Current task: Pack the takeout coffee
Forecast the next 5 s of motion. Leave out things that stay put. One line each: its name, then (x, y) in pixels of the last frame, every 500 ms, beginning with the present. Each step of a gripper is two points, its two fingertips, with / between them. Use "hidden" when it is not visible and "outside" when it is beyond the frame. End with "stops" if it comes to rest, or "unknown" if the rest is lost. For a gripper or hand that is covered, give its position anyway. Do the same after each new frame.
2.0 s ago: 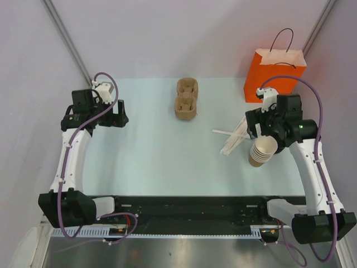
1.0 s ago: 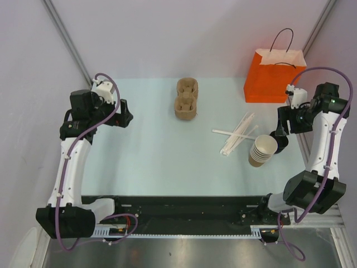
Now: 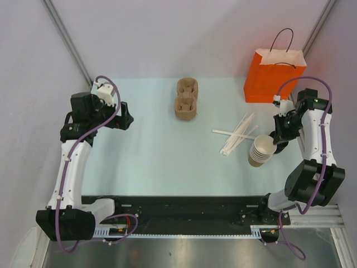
single paper cup: (264, 147) (266, 139) (261, 138) (259, 145) (258, 147) (257, 149) (257, 150) (255, 150) (257, 150) (263, 148) (260, 138)
stack of paper cups: (261, 152) (265, 142) (260, 142) (257, 149) (255, 151) (254, 152) (255, 153) (253, 154) (257, 156) (272, 162) (272, 158)
robot's left gripper: (115, 114)/(133, 119) (119, 115)/(136, 120) (168, 118)/(179, 127) (237, 138)/(241, 141) (244, 144)/(249, 145) (246, 146)/(250, 147) (247, 148)/(249, 148) (245, 148)/(249, 149) (247, 148)/(247, 148) (255, 142)/(255, 142) (253, 134)/(253, 134)
robot's right gripper: (274, 143)/(274, 143) (277, 134)/(277, 134) (272, 135)/(272, 135) (269, 142)/(269, 142) (268, 143)/(268, 143) (266, 145)/(266, 145) (267, 146)/(267, 146) (265, 146)/(265, 146) (265, 146)/(265, 146) (262, 138)/(277, 134) (265, 123)/(282, 119)

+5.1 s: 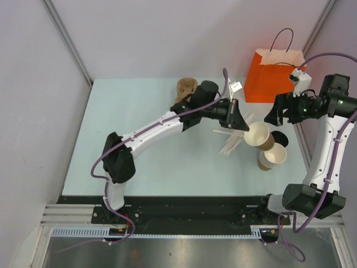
single paper cup: (259, 136) (197, 124) (158, 149) stops
single black lid: (279, 140) (278, 140) (278, 140) (278, 140) (278, 140) (278, 140) (278, 140) (277, 139) (277, 136) (278, 132) (276, 119)
robot's left gripper: (248, 128)/(248, 128) (164, 114)/(164, 114) (150, 144)/(150, 144) (149, 143)/(155, 144) (144, 110)/(157, 116) (148, 94)/(160, 102) (150, 91)/(161, 99) (152, 91)/(163, 101) (151, 91)/(163, 101) (151, 91)/(162, 102) (181, 73)/(191, 85)
robot's right gripper: (265, 119)/(282, 115) (265, 117)/(281, 114) (263, 121)/(279, 120) (276, 122)/(293, 123) (285, 123)/(302, 125) (288, 131)/(297, 132) (290, 140)/(296, 141) (285, 140)/(289, 141) (284, 139)/(284, 139) (285, 135)/(285, 135) (286, 124)/(286, 124)

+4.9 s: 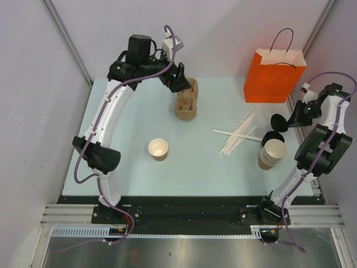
single black lid: (279, 123) (252, 91) (193, 118) (184, 128) (183, 141) (182, 148) stops
robot's left gripper: (180, 73)/(190, 85) (152, 75)/(164, 85) (134, 104)/(149, 130) (171, 133)/(169, 145) (184, 147)/(180, 152) (188, 153)/(184, 156) (189, 154)/(185, 155) (188, 155)/(184, 156) (190, 155)/(186, 156) (191, 155)/(186, 156) (188, 155)/(188, 155)
robot's right gripper: (286, 126)/(286, 126) (258, 90)/(258, 90) (192, 123)/(192, 123) (187, 134)/(187, 134) (185, 152)/(185, 152) (184, 158)/(184, 158) stops

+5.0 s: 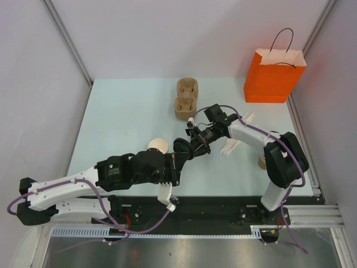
single black lid: (183, 149) (182, 149) (170, 138) (153, 137) (157, 146) (157, 143) (157, 144) (157, 145) stops
robot's left gripper: (188, 155)/(188, 155) (187, 154)/(187, 154) (172, 136)/(172, 136) (149, 127)/(149, 127) (152, 140)/(152, 140) (151, 135)/(151, 135) (151, 138)/(151, 138) (151, 139)/(151, 139) (152, 140)/(152, 140) (150, 137)/(155, 140) (152, 135)/(155, 137)
robot's right gripper: (185, 158)/(185, 158) (184, 151)/(188, 160) (190, 126)/(194, 141) (206, 79)/(215, 79) (206, 98)/(217, 96) (194, 118)/(206, 114) (190, 121)/(202, 117) (191, 121)/(203, 116) (192, 120)/(203, 116) (192, 120)/(203, 116) (177, 129)/(180, 128)

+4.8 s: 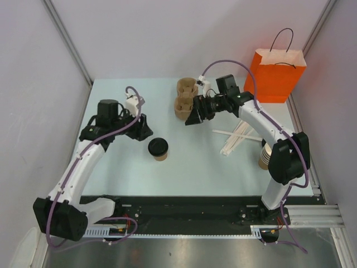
robot's left gripper: (145, 128)/(153, 133) (158, 150)/(158, 150) (158, 148)/(158, 148) (158, 148)/(158, 148) (159, 149)/(159, 149) (159, 149)/(159, 149) (159, 148)/(159, 148) (158, 142)/(158, 142) (158, 146)/(158, 146) (159, 147)/(159, 147) (162, 145)/(163, 144)
robot's right gripper: (185, 124)/(193, 121) (163, 140)/(163, 140) (159, 142)/(159, 142) (163, 145)/(163, 145) (164, 145)/(164, 145) (163, 145)/(163, 145) (161, 145)/(161, 145) (160, 147)/(160, 147) (162, 151)/(162, 151) stops

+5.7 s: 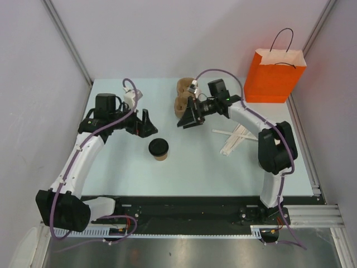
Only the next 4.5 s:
single paper cup: (158, 150) (158, 150) (158, 149) (157, 151) (157, 151) (156, 150) (149, 145) (136, 136) (123, 127) (121, 126)
single black lid: (158, 147) (158, 147) (157, 144) (156, 148) (157, 149) (156, 148) (148, 142) (135, 133) (122, 124) (120, 123)
robot's left gripper: (145, 124)/(158, 130) (154, 138)/(167, 148) (154, 136)/(167, 147) (155, 137)/(167, 149) (151, 139)/(163, 149) (151, 141)/(162, 150) (134, 133)/(146, 140) (115, 119)/(128, 124) (111, 116)/(127, 121) (118, 79)/(134, 84)
robot's right gripper: (177, 126)/(183, 128) (193, 127)/(201, 127) (196, 126)/(204, 127) (196, 126)/(204, 127) (196, 125)/(204, 127) (196, 125)/(203, 126) (196, 124)/(203, 126) (195, 118)/(203, 119) (194, 118)/(203, 118) (199, 111)/(208, 111)

